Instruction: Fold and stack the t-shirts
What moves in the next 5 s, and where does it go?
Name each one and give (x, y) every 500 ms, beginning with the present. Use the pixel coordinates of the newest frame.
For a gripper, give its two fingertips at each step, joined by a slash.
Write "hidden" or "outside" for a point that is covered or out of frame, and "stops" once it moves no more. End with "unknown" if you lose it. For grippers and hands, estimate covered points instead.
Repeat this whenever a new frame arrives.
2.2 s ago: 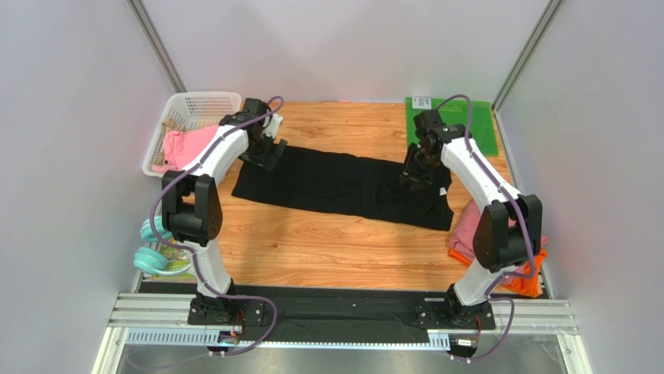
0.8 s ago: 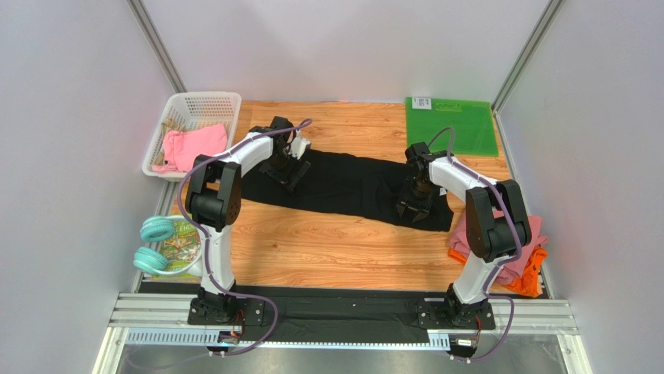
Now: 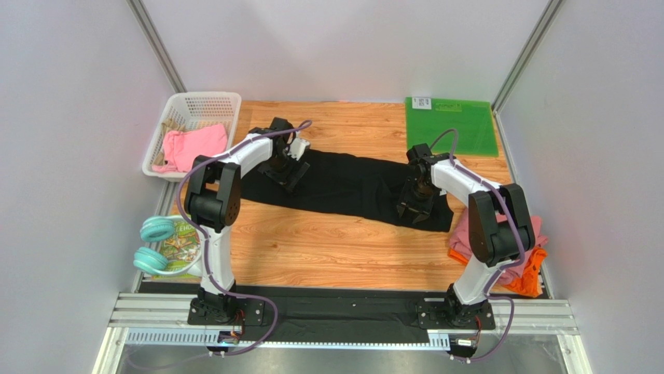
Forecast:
robot's right gripper: (402, 216)/(414, 221) (404, 213)/(407, 214) (404, 218)/(404, 218) (412, 193)/(412, 193) (411, 196)/(421, 202) (394, 209)/(408, 216) (386, 219)/(399, 223) (388, 215)/(391, 216) (392, 217)/(392, 217) (404, 191)/(404, 191) (415, 163)/(415, 163)

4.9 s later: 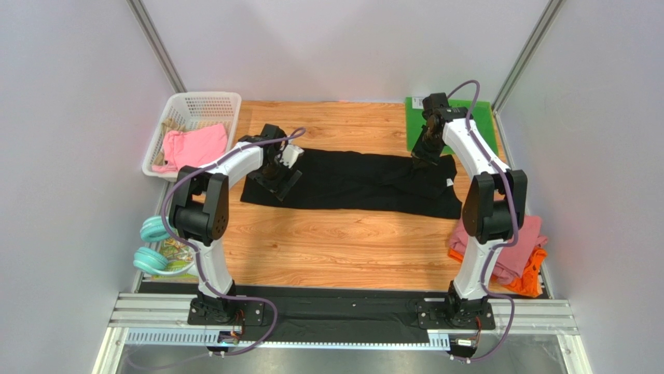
black t-shirt: (351, 182) (352, 181) (353, 181) (353, 181) (353, 181) (353, 181) (352, 186) (346, 197) (345, 197) (345, 197) (340, 200)
robot's left gripper: (264, 187)/(284, 200) (264, 189)/(284, 203) (265, 193)/(284, 206) (264, 194)/(284, 207) (262, 189)/(282, 202) (268, 162)/(287, 174) (262, 183)/(281, 196) (252, 222)/(269, 236) (260, 233)/(276, 249) (262, 186)/(278, 206) (254, 199)/(270, 217)
robot's right gripper: (417, 167)/(417, 167) (409, 148)/(409, 148) (422, 142)/(422, 142) (420, 116)/(439, 128) (421, 162)/(431, 167) (426, 193)/(426, 193) (422, 197)/(424, 198) (426, 200)/(428, 201) (422, 186)/(422, 186) (426, 191)/(426, 191) (428, 192)/(428, 192)

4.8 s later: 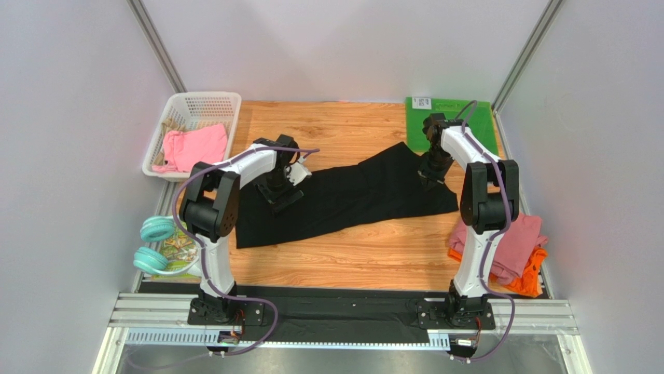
black t-shirt: (345, 197) (332, 204) (323, 202) (315, 202) (313, 201) (313, 201) (313, 201) (316, 198) (323, 192) (328, 191) (330, 198)
robot's left gripper: (260, 197)/(275, 216) (246, 207)/(261, 226) (248, 217)/(263, 236) (255, 219)/(269, 238) (231, 221)/(246, 242) (233, 222)/(247, 243) (236, 222)/(249, 243) (242, 222)/(255, 243) (258, 226)/(269, 248) (297, 233)/(304, 253) (313, 245)/(320, 264)
robot's right gripper: (428, 190)/(428, 190) (425, 193)/(425, 193) (413, 186)/(413, 186) (390, 158)/(390, 158) (399, 132)/(399, 132) (393, 137)/(393, 137) (375, 183)/(375, 183) (378, 180)/(378, 180) (388, 165)/(388, 165) (385, 152)/(385, 152) (382, 148)/(383, 149)

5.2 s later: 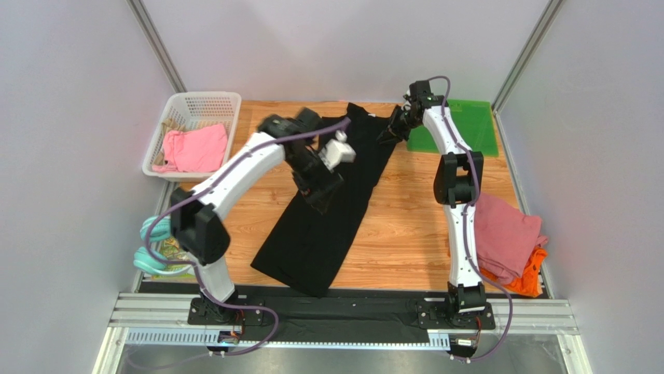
black t-shirt: (331, 202) (331, 202) (331, 202) (334, 197) (344, 191) (350, 191) stops
robot's left gripper: (313, 193)/(325, 213) (301, 194)/(316, 210) (284, 215)/(298, 232) (275, 240)/(288, 256) (290, 247)/(301, 263) (311, 255)/(320, 270) (290, 188)/(307, 207) (279, 195)/(298, 208) (277, 195)/(296, 208) (268, 204)/(287, 215) (280, 237)/(297, 251)
robot's right gripper: (379, 140)/(381, 142) (377, 154)/(379, 155) (357, 182)/(358, 182) (361, 177)/(361, 177) (369, 167)/(369, 167) (375, 158)/(377, 159) (369, 159)/(373, 160) (344, 253)/(348, 252) (338, 271)/(341, 270) (350, 278)/(364, 275) (381, 277)/(398, 283)

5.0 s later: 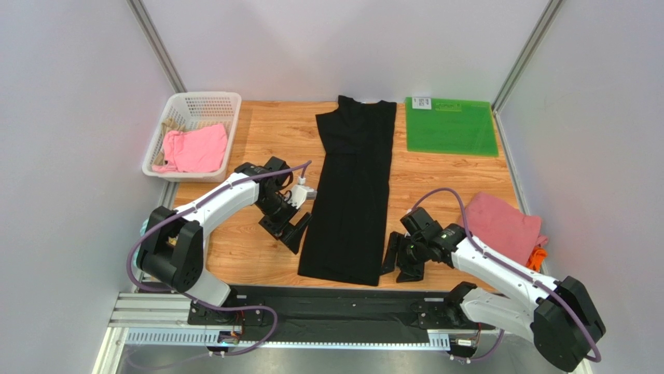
robot's left gripper: (280, 239)/(297, 252) (287, 247)/(304, 258) (295, 258)/(312, 270) (296, 267)/(314, 277) (297, 271)/(311, 278) (298, 264)/(311, 272) (306, 271)/(306, 271) (311, 265)/(311, 265) (314, 265)/(314, 265) (314, 275)/(314, 275) (314, 227)/(314, 227)
robot's right gripper: (380, 275)/(396, 280) (368, 272)/(382, 279) (365, 274)/(376, 281) (366, 275)/(376, 281) (369, 277)/(373, 280) (369, 276)/(372, 277) (369, 274)/(371, 275) (370, 271)/(371, 271) (380, 282)/(380, 282) (381, 278)/(382, 278) (382, 233)/(382, 233)

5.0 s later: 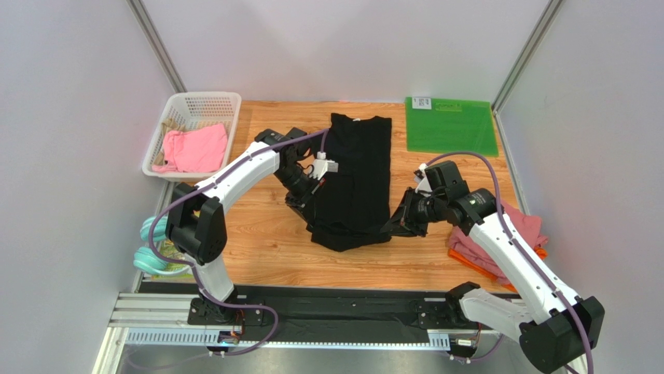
robot's left gripper: (314, 225)/(314, 225) (319, 203)/(319, 203) (317, 195)/(317, 195) (322, 184)/(322, 184) (294, 163)/(315, 170) (319, 197)/(333, 212) (331, 211)/(344, 220) (318, 218)/(332, 230) (306, 218)/(321, 232) (302, 213)/(318, 227) (287, 183)/(306, 194)
robot's right gripper: (383, 232)/(383, 232) (383, 218)/(383, 218) (382, 203)/(382, 203) (377, 188)/(378, 188) (378, 159)/(392, 172) (343, 175)/(354, 182) (341, 191)/(345, 194) (353, 170)/(356, 173) (363, 163)/(371, 170) (351, 218)/(359, 223) (352, 205)/(361, 211)

